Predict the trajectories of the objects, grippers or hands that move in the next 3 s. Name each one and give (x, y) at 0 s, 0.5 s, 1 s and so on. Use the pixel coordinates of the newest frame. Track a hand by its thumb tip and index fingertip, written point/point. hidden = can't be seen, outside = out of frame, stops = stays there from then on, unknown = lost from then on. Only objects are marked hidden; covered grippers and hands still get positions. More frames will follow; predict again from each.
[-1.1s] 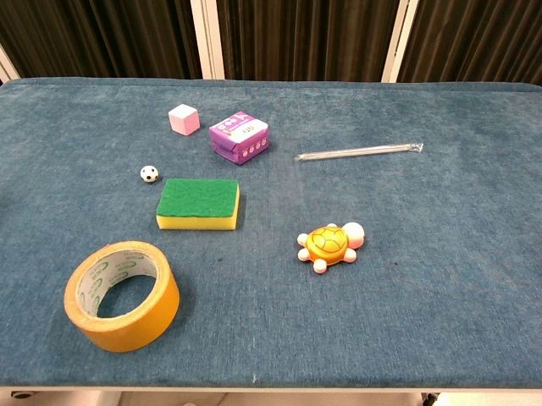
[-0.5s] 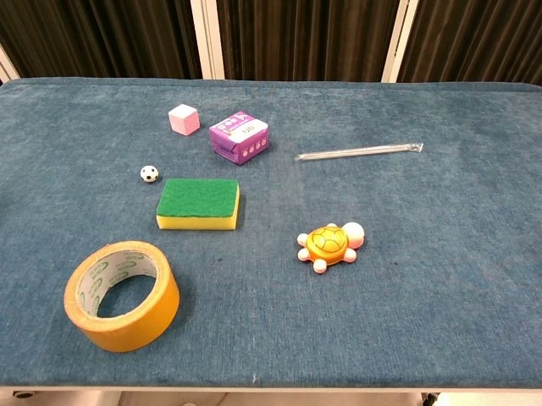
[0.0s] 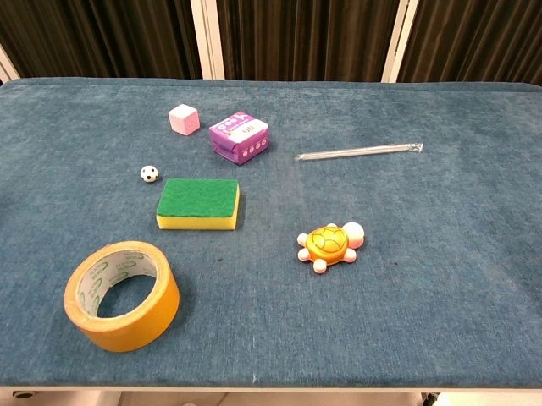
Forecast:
clear plastic-wrapped straw: (359, 152) (359, 152) (359, 152) (358, 152) (355, 145) (348, 129) (296, 63)
robot hand: outside (485, 156)/(448, 107) (395, 163)/(371, 132) (363, 161)/(350, 143) (351, 149)/(347, 140) (338, 131)/(338, 123) (290, 67)/(289, 56)

